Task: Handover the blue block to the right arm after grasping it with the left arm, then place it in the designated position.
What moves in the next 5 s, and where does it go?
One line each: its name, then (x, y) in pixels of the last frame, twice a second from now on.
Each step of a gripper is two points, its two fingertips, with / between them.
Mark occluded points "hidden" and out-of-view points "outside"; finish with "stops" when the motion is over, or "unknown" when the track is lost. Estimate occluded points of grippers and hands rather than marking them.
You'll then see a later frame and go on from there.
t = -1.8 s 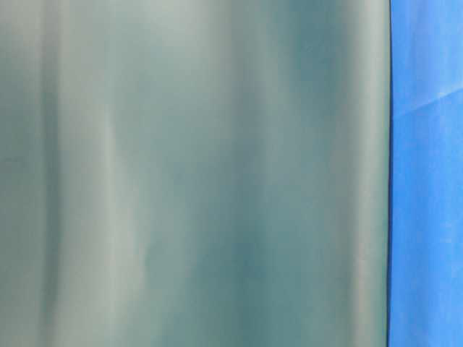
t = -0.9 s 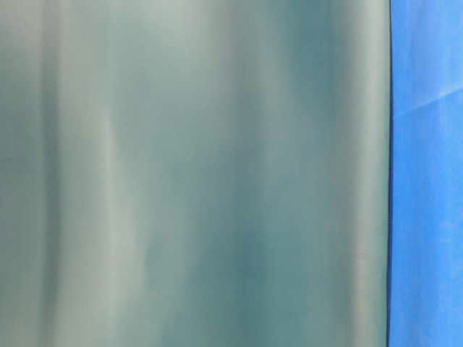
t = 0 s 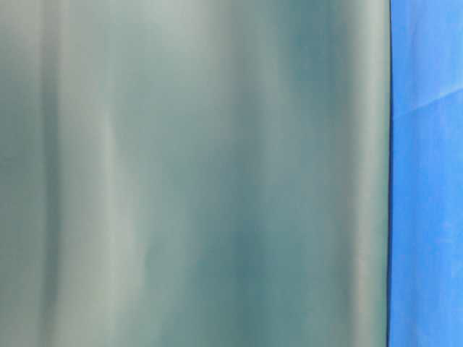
left gripper: outside (123, 325)/(148, 301) (129, 188)/(153, 185) (168, 107)/(184, 119) (295, 126)/(296, 138) (314, 159)/(311, 165) (318, 166)/(315, 171) (318, 166)/(315, 171) (338, 158)/(331, 161) outside outside

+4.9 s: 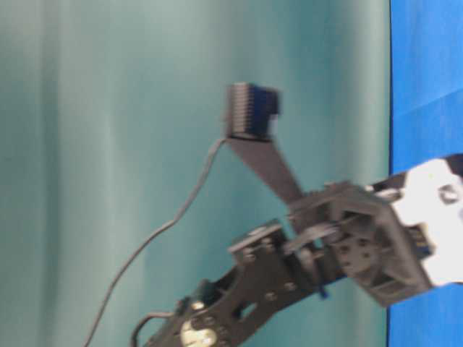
blue block: hidden hidden hidden hidden (385, 189) (286, 193) (267, 193) (247, 194) (198, 216) (150, 237) (112, 254)
left gripper: outside outside outside outside (403, 187)/(399, 190) (313, 190)/(305, 194) (293, 189)/(287, 193) (273, 189)/(268, 193) (216, 209)/(220, 211) (159, 229)/(172, 228) (116, 244)/(135, 241)

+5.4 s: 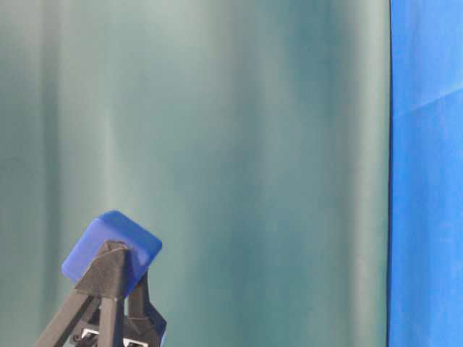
right gripper: outside outside outside outside outside outside outside (74, 63)/(166, 45) (74, 176)/(166, 154) (69, 281)/(164, 261) (74, 286)/(164, 267)

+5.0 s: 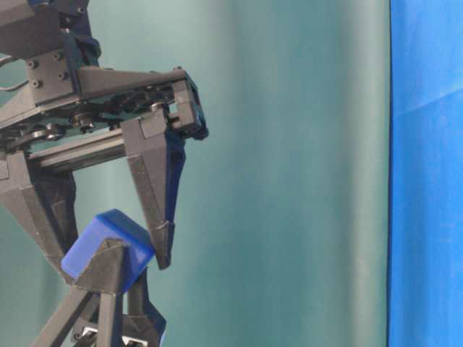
blue block: (111, 252) (113, 252) (122, 252) (124, 250) (114, 198) (109, 126) (109, 114) (109, 115) (117, 113) (122, 113) (122, 113)
left gripper: (114, 241)/(134, 239) (117, 241)/(136, 238) (108, 245)/(137, 231) stops
right gripper: (74, 286)/(164, 267) (77, 286)/(167, 266) (89, 281)/(175, 262) (92, 280)/(177, 260) (88, 230)/(168, 206) (86, 163)/(162, 138) (86, 148)/(160, 124) (85, 131)/(147, 121) (118, 124)/(130, 123) (124, 124)/(133, 123) (124, 124)/(133, 123)

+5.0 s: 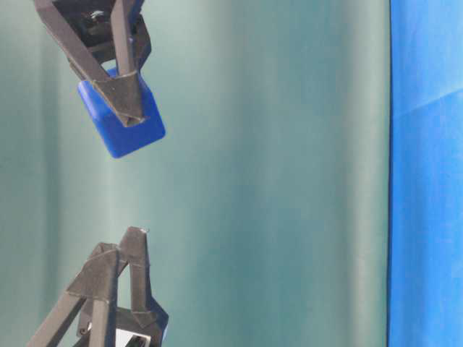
blue block: (122, 113) (122, 109) (181, 69) (220, 43) (221, 42) (280, 72) (380, 123) (462, 165) hidden hidden hidden
right gripper: (124, 124)/(133, 123) (124, 122)/(134, 118) (175, 84)/(205, 74) (211, 59)/(250, 45) (212, 58)/(251, 44) (270, 86)/(302, 72) (369, 134)/(391, 121) (452, 179)/(462, 167) (462, 203)/(462, 195) (461, 204)/(462, 195) (453, 200)/(462, 189)

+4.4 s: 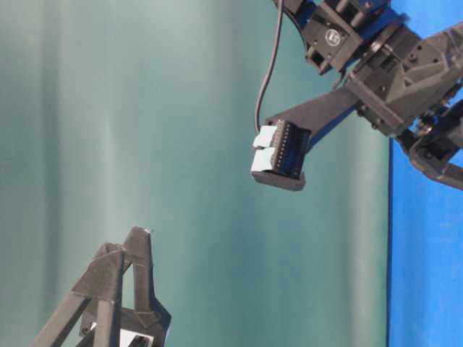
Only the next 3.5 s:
right gripper: (462, 205)/(462, 197) (455, 201)/(462, 191) (447, 197)/(462, 185) (362, 161)/(374, 148) (229, 105)/(228, 92) (188, 89)/(180, 71) (167, 83)/(153, 57) (151, 77)/(132, 46)

